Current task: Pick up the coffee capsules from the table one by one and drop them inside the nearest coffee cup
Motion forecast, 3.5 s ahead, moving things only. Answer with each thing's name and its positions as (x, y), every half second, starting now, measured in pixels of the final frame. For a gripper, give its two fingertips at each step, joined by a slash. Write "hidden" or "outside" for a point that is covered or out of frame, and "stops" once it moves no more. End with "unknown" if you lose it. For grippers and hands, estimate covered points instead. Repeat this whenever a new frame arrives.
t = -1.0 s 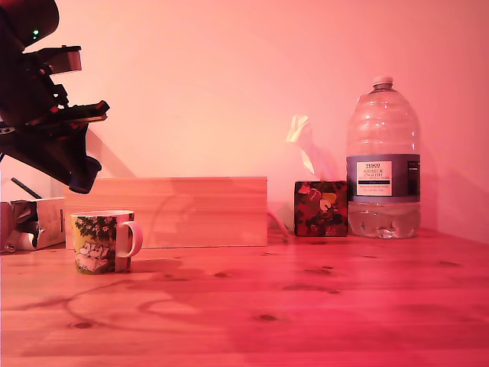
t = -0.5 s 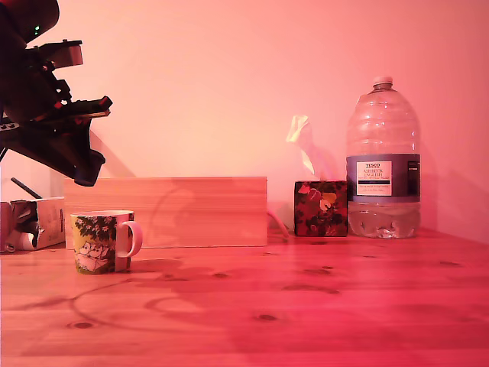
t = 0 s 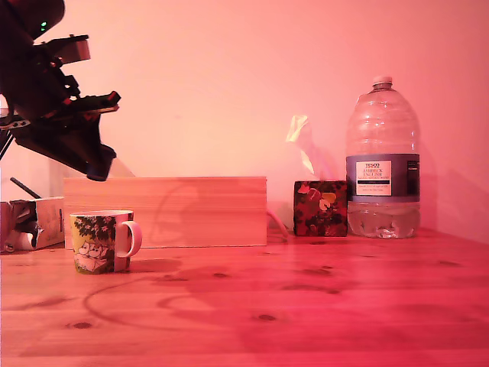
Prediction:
blue coffee capsule: (100, 163) (110, 153) (111, 174) (105, 190) (105, 190) hidden hidden hidden
black robot gripper: (102, 170)/(108, 162) (109, 161)/(117, 153) (105, 185)/(116, 179) (95, 200)/(108, 196) (95, 200)/(108, 196) (86, 193)/(124, 192) (87, 154)/(108, 152) (89, 115)/(93, 112)

